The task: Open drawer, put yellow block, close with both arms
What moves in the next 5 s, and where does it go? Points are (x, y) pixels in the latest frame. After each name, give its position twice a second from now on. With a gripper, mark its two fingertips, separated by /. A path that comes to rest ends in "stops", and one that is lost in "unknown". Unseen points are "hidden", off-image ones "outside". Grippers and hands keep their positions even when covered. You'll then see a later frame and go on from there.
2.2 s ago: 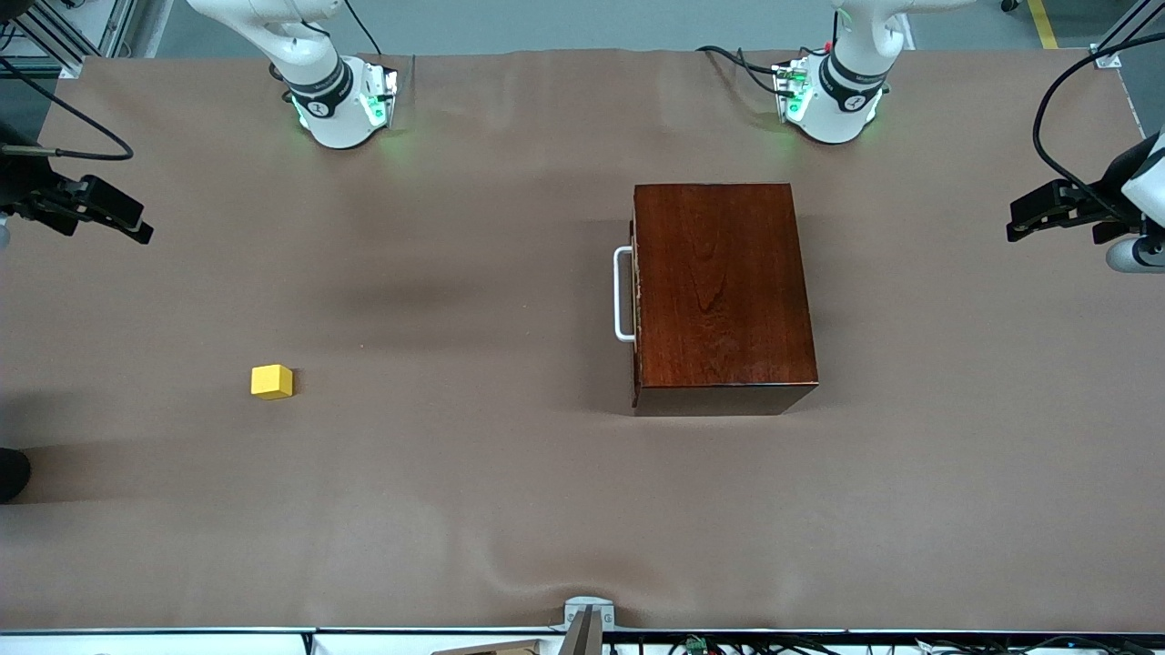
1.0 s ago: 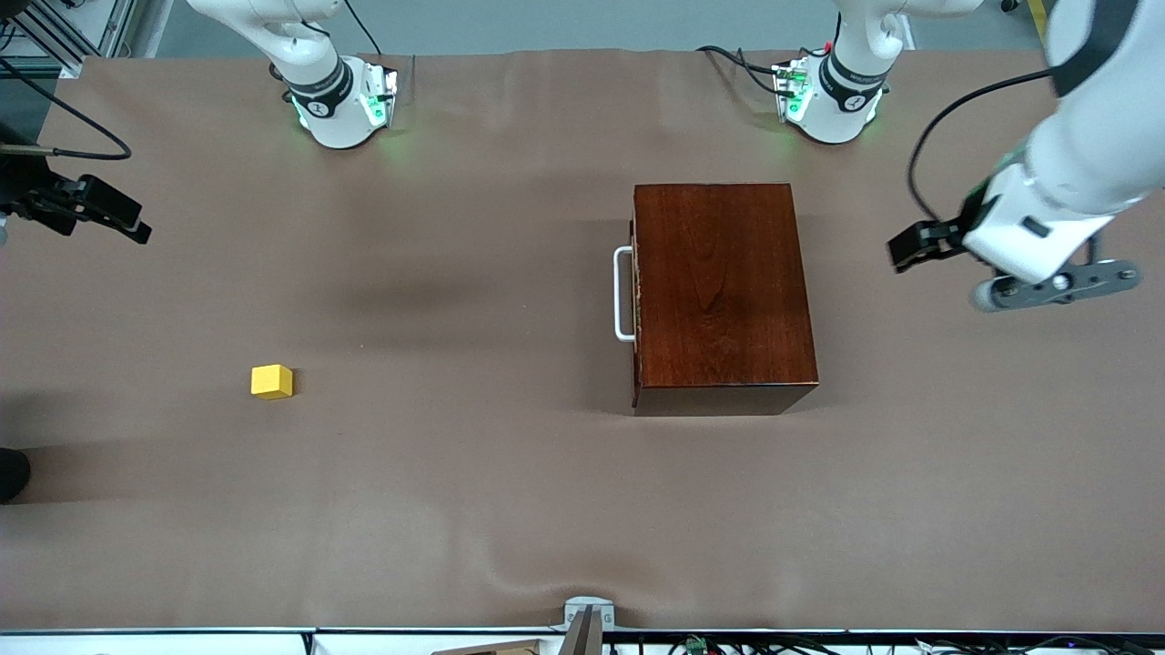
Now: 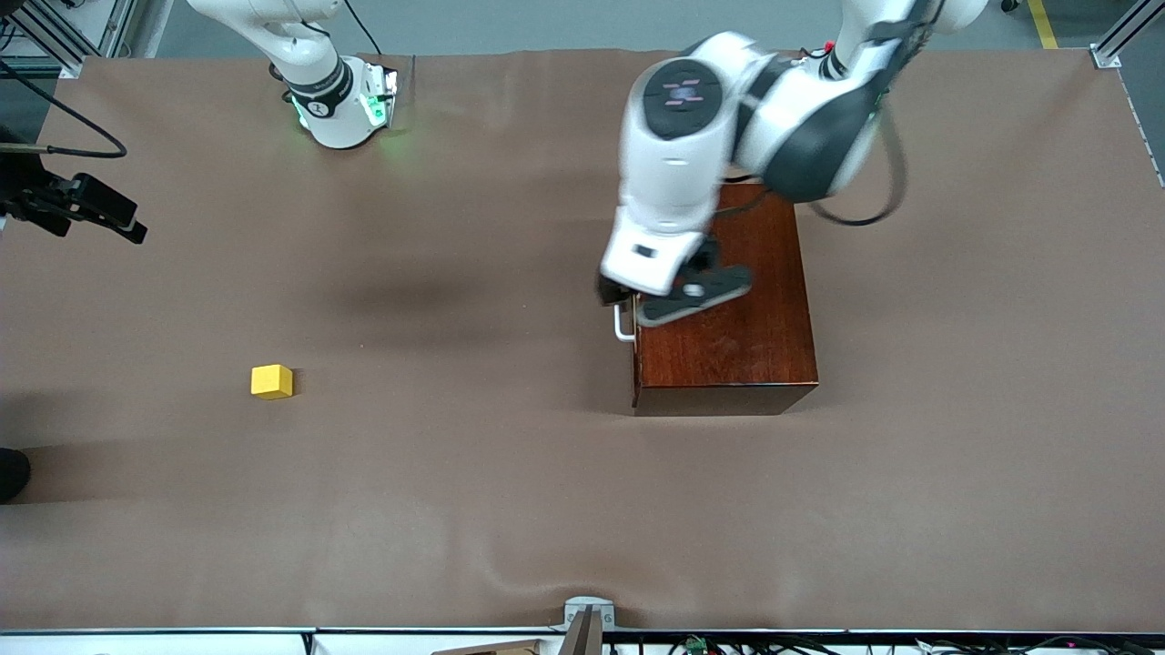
wooden drawer with white handle: (703, 297) (703, 297) (703, 297) (703, 297) (703, 297) (698, 297) (674, 297) (650, 297) (637, 297) stops
robot's left gripper: (625, 306)/(685, 284) (554, 309)/(609, 293) (565, 301)/(617, 292) (573, 302)/(622, 294) (573, 302)/(622, 294) (566, 306)/(615, 297) (538, 308)/(588, 298) (517, 305)/(568, 296) (496, 299)/(547, 292) (484, 295)/(535, 290) (488, 304)/(544, 295)

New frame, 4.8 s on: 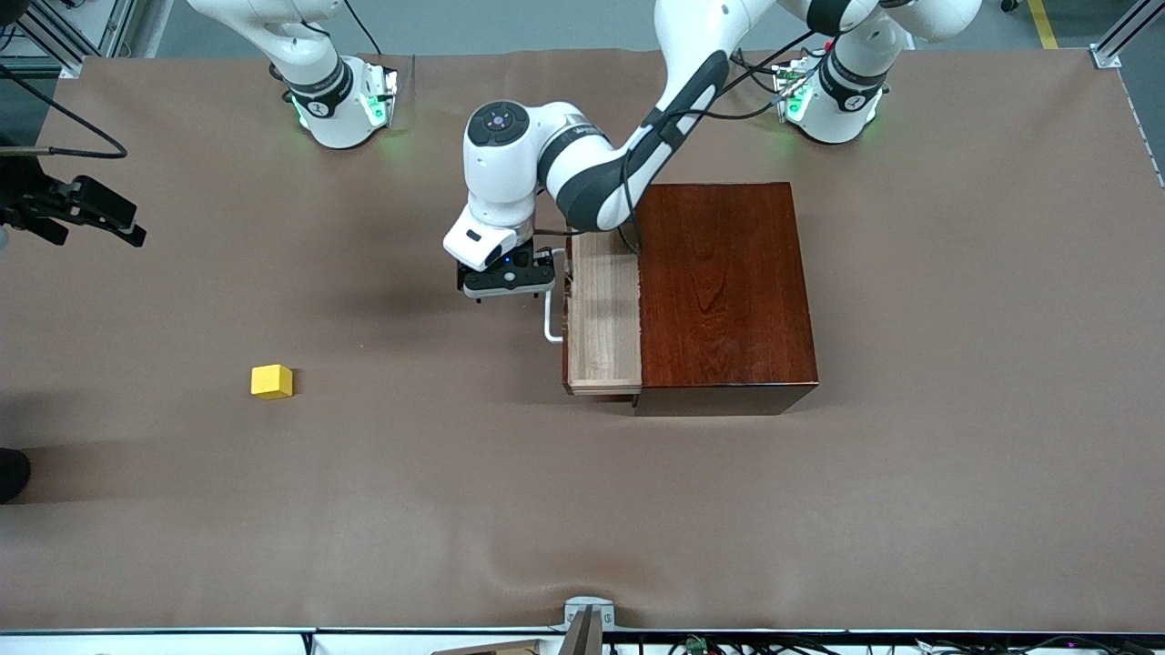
yellow block: (271, 380) (271, 380) (271, 380) (271, 380) (271, 380) (269, 381) (241, 369) (156, 294) (280, 247) (502, 220) hidden
robot's left gripper: (480, 298)/(532, 293) (558, 326)/(618, 306) (740, 365)/(803, 337) (872, 378)/(935, 350) (967, 344)/(1039, 325) (989, 290)/(1066, 280) (987, 245)/(1070, 249) (984, 230)/(1067, 243) (986, 239)/(1067, 249) (995, 247)/(1078, 254) (1004, 256)/(1093, 261)
robot's right gripper: (67, 238)/(139, 240) (57, 288)/(130, 288) (139, 370)/(200, 368) (207, 385)/(260, 378) (233, 383)/(281, 375) (248, 388)/(286, 382) (237, 385)/(265, 381) (141, 295)/(179, 290) (269, 243)/(308, 247) (489, 212)/(526, 218) (590, 229)/(623, 233)

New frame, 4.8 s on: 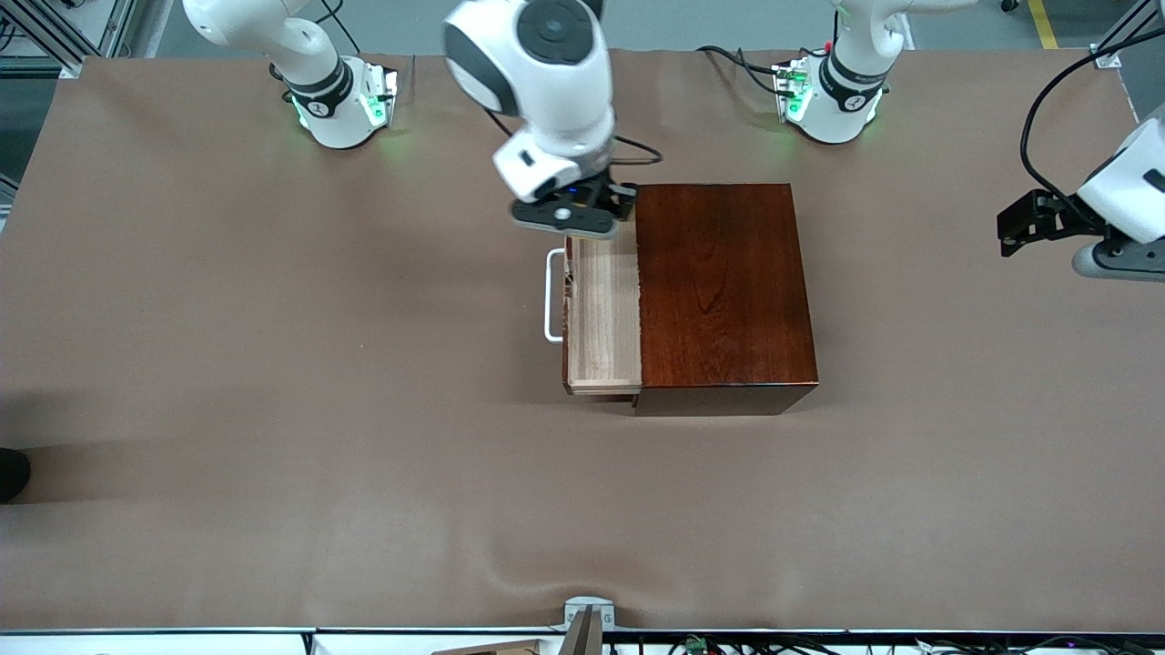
robot's left gripper: (1007, 251)/(1095, 256) (1003, 257)/(1091, 262) (1001, 256)/(1090, 263) (1001, 256)/(1090, 263) (1001, 256)/(1090, 263) (1001, 256)/(1090, 262) (995, 256)/(1082, 263) (991, 255)/(1076, 263) (990, 255)/(1074, 263) (941, 254)/(1022, 258) (789, 264)/(859, 253)
robot's right gripper: (571, 219)/(605, 224) (586, 253)/(620, 255) (587, 275)/(619, 276) (583, 287)/(614, 289) (571, 280)/(625, 284) (541, 227)/(604, 233) (384, 250)/(452, 263) (191, 262)/(263, 271) (68, 257)/(140, 265) (53, 251)/(126, 259) (51, 246)/(124, 254)

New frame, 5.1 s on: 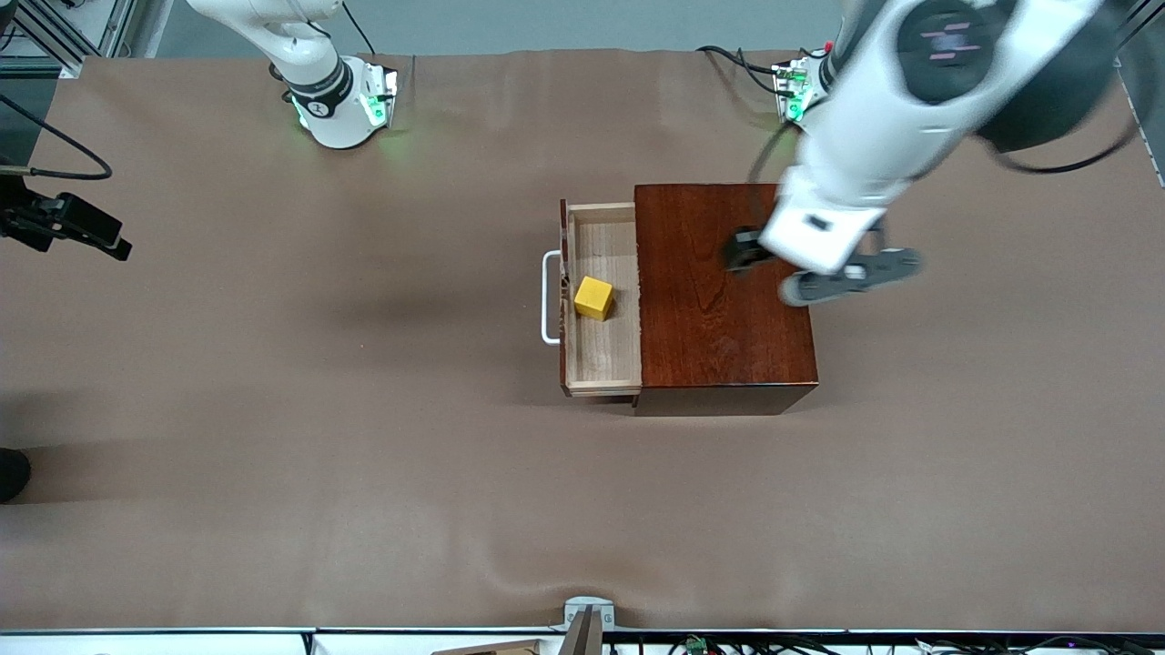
yellow block: (593, 297) (593, 297) (593, 297) (593, 297) (593, 297) (593, 297) (597, 295) (617, 295) hidden hidden hidden
wooden drawer with white handle: (633, 298) (633, 298) (633, 298) (633, 298) (633, 298) (633, 298) (637, 297) (657, 297) (688, 297) (700, 297) (703, 297)
robot's left gripper: (736, 271)/(804, 254) (595, 271)/(649, 242) (535, 282)/(574, 243) (530, 291)/(551, 244) (545, 310)/(549, 262) (551, 318)/(553, 272) (555, 314)/(558, 268) (574, 311)/(574, 263) (611, 313)/(610, 264) (632, 315)/(628, 265) (630, 313)/(626, 262)

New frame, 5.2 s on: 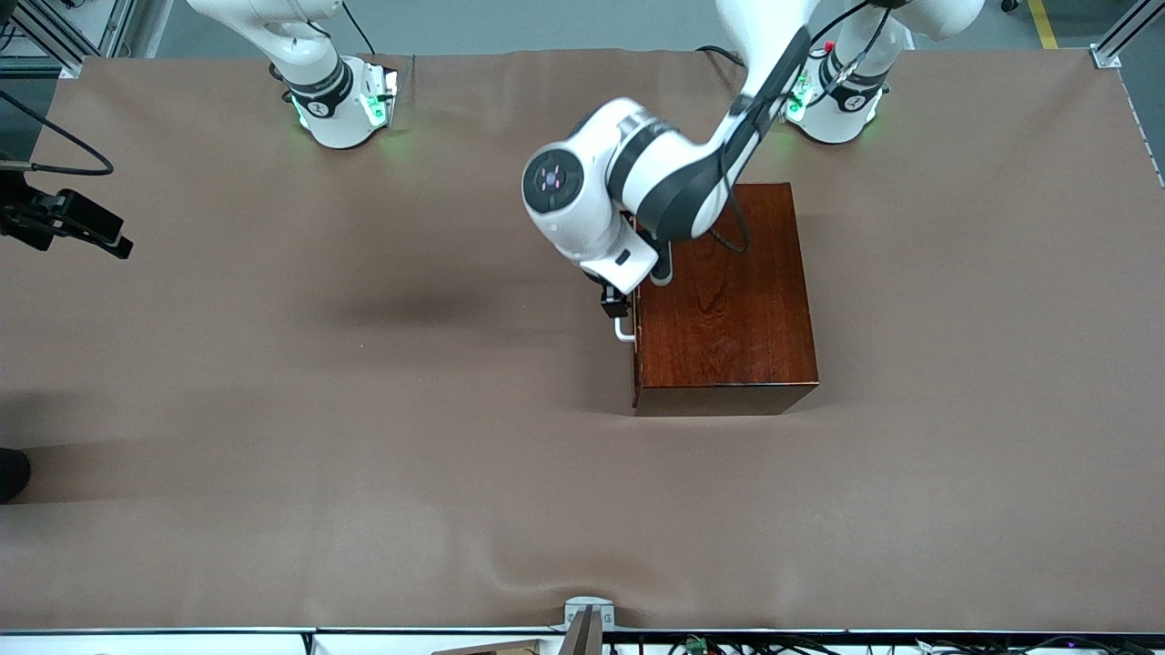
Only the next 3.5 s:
robot's left gripper: (624, 304)/(621, 253) (691, 322)/(689, 262) (878, 384)/(872, 316) (1006, 376)/(1010, 308) (1025, 333)/(1055, 275) (1018, 266)/(1077, 232) (1007, 243)/(1083, 235) (993, 228)/(1072, 228)

